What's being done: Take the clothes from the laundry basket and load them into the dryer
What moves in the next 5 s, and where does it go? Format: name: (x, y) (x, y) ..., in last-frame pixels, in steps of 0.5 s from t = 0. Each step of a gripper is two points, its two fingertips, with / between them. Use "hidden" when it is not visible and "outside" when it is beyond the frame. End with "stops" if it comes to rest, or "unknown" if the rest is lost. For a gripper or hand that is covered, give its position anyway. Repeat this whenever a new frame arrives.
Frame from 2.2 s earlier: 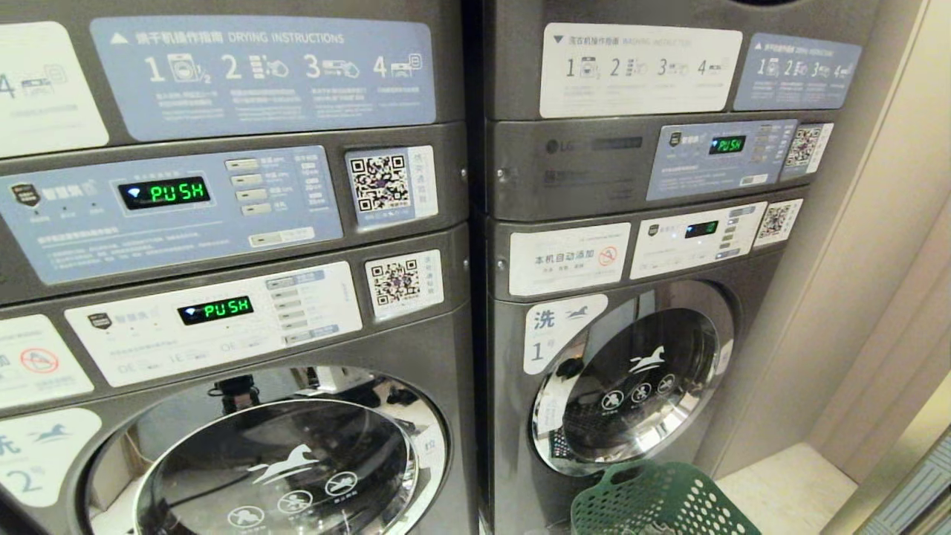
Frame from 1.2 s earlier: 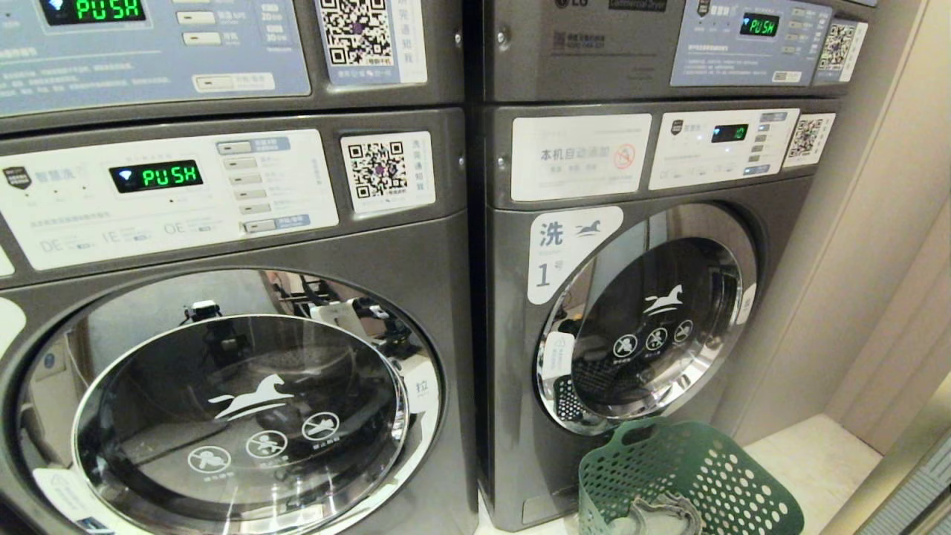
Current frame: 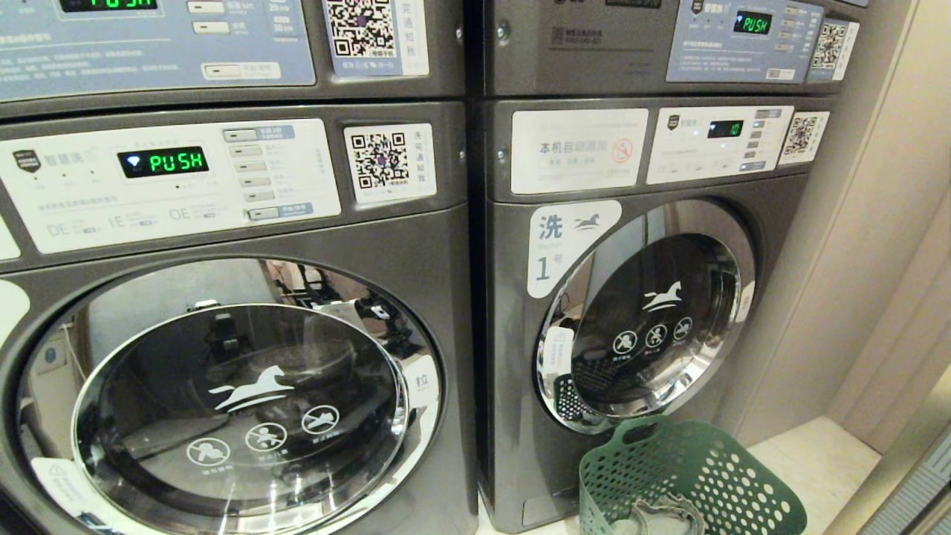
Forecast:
gray denim garment: (657, 519) (668, 506) (671, 491) (674, 477) (676, 464) (678, 450) (680, 439) stops
right gripper: outside outside outside outside outside outside outside outside (823, 471)/(831, 461) (762, 442)/(767, 431) (719, 424)/(722, 410)

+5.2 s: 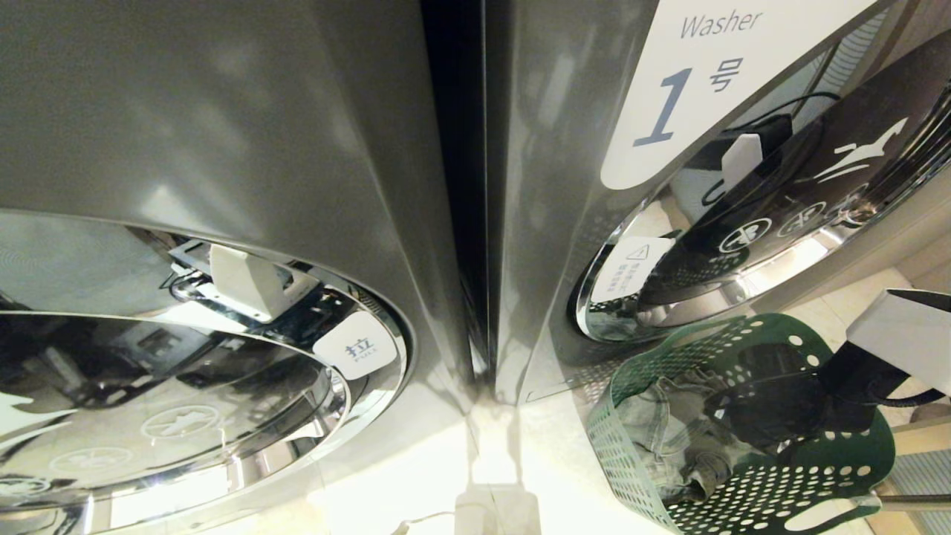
gray denim garment: (682, 437) (682, 437) (682, 437) (682, 437) (682, 437) (682, 437) (687, 435) (704, 426) (729, 413) (810, 364) (838, 396)
right gripper: (709, 421)/(710, 404) (711, 429)/(712, 401) (713, 437)/(713, 398) (704, 433)/(705, 398) (695, 429)/(696, 398) (699, 425)/(700, 406) (710, 417)/(712, 406) (738, 397)/(739, 386) (771, 377)/(771, 365) (885, 326)/(885, 313) outside

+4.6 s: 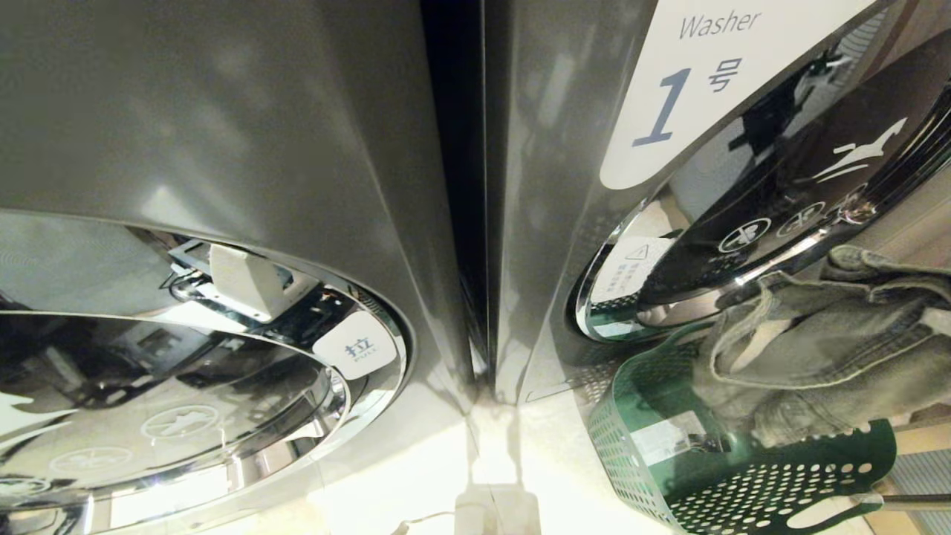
gray denim garment: (826, 354) (841, 407) (843, 454) (818, 482) (817, 490) (817, 493) (817, 495) (816, 497) (817, 499) (821, 503) (832, 509)

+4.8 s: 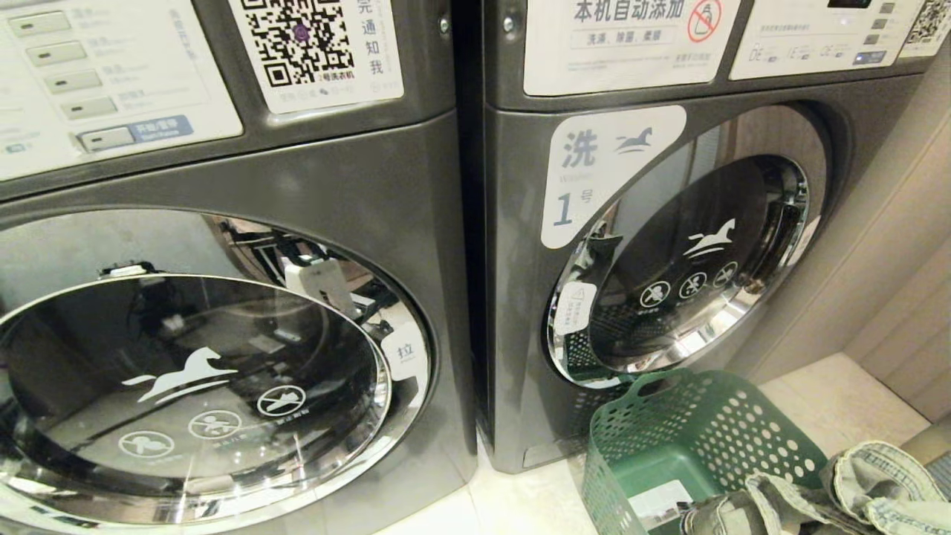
gray denim garment: (825, 508) (843, 509) (862, 510) (877, 511) (880, 510) (883, 510) (883, 510) (883, 511) (878, 513) (866, 519) (872, 520)

